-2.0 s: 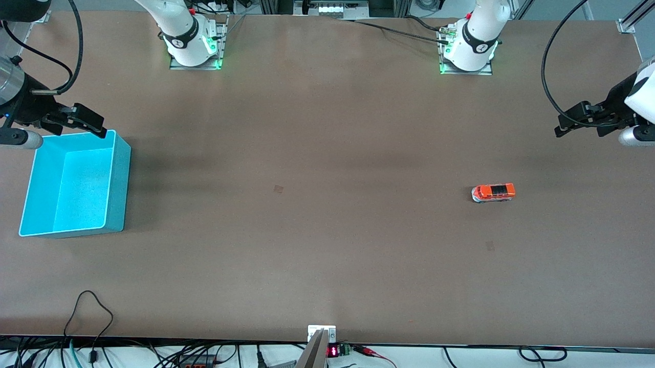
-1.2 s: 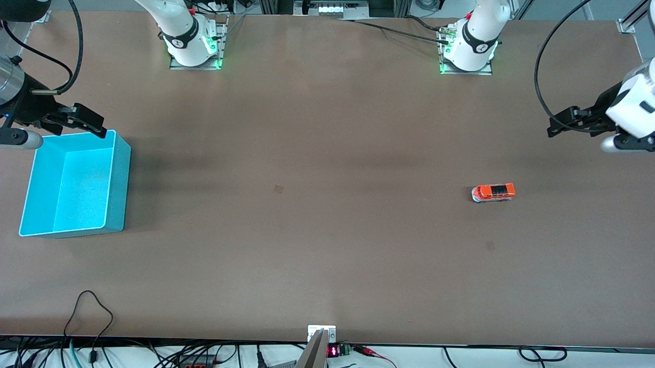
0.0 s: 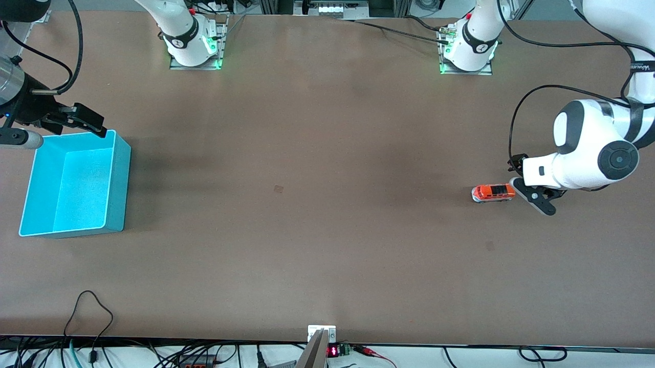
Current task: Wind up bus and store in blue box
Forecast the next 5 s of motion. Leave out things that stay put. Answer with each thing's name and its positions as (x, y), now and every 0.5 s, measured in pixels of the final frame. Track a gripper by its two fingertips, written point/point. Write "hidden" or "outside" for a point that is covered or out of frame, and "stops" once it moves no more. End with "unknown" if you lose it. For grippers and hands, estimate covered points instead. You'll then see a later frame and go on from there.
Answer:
orange toy bus: (493, 192) (493, 192) (493, 192) (493, 192) (493, 193) (493, 196) (493, 195) (492, 195) (497, 195) (528, 194) (552, 193)
robot's left gripper: (512, 169)/(534, 189) (509, 181)/(519, 208) (503, 182)/(511, 208) (497, 181)/(503, 207) (495, 182)/(499, 205) (495, 190)/(498, 204) (495, 190)/(497, 204) (494, 189)/(496, 204) (497, 189)/(500, 203) (531, 187)/(533, 201) (560, 186)/(562, 200)

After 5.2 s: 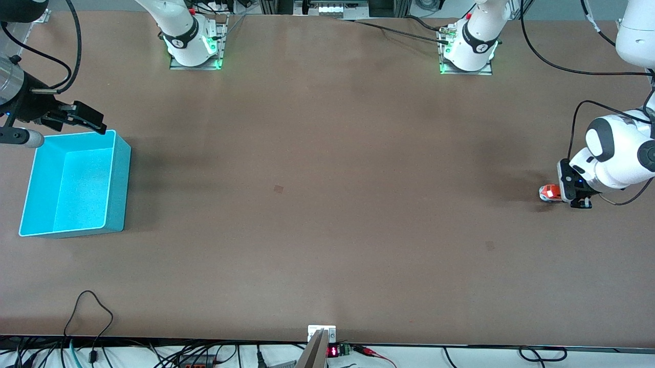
orange toy bus: (560, 192) (547, 189) (492, 188) (367, 188) (245, 187) (194, 185) (152, 184) stops
robot's left gripper: (562, 186)/(565, 200) (559, 175)/(560, 202) (567, 171)/(566, 200) (544, 183)/(543, 213) (513, 186)/(520, 217) (518, 196)/(546, 221) (557, 201)/(597, 212) (566, 179)/(606, 178) (565, 164)/(604, 162) (561, 154)/(599, 152) (566, 149)/(606, 147)
robot's right gripper: (63, 128)/(103, 130) (63, 128)/(103, 130) (63, 128)/(103, 130) (63, 128)/(103, 131) (65, 128)/(104, 131) (87, 135)/(125, 136) (92, 126)/(130, 126) (95, 127)/(133, 127) (115, 134)/(151, 133) (132, 148)/(164, 137) (134, 157)/(156, 135)

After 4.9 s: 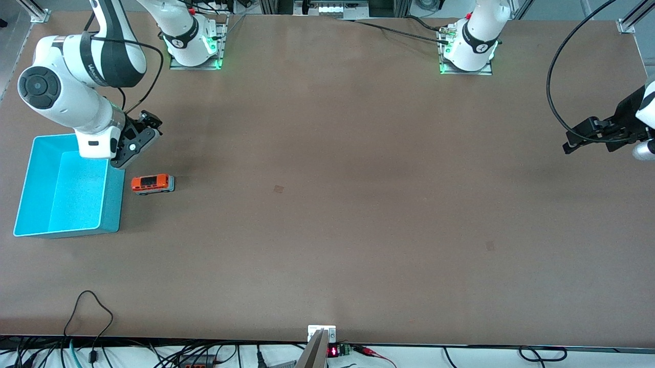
orange toy bus: (152, 184) (152, 184) (152, 184) (152, 184) (152, 184) (149, 184) (146, 190) (117, 179) (89, 167) (76, 170) (69, 174)
robot's left gripper: (567, 150)/(606, 148) (565, 147)/(604, 145) (565, 147)/(604, 145) (565, 147)/(604, 145) (565, 147)/(604, 145) (565, 147)/(604, 145) (563, 147)/(603, 145) (561, 146)/(600, 145) (560, 143)/(599, 142) (556, 142)/(596, 142) (551, 137)/(590, 137)
robot's right gripper: (134, 155)/(158, 134) (134, 172)/(146, 146) (146, 187)/(147, 162) (154, 190)/(152, 166) (157, 192)/(156, 169) (155, 192)/(155, 178) (149, 201)/(157, 188) (134, 185)/(150, 175) (89, 173)/(106, 169) (62, 181)/(79, 178) (66, 183)/(82, 180)

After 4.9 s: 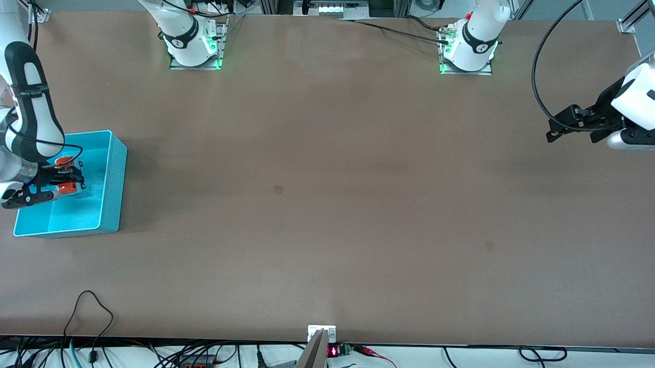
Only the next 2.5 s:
robot's right gripper: (65, 183)/(81, 180) (67, 180)/(83, 177) (61, 181)/(88, 176) (48, 183)/(78, 176) (24, 154)/(61, 142) (68, 133)/(108, 128)

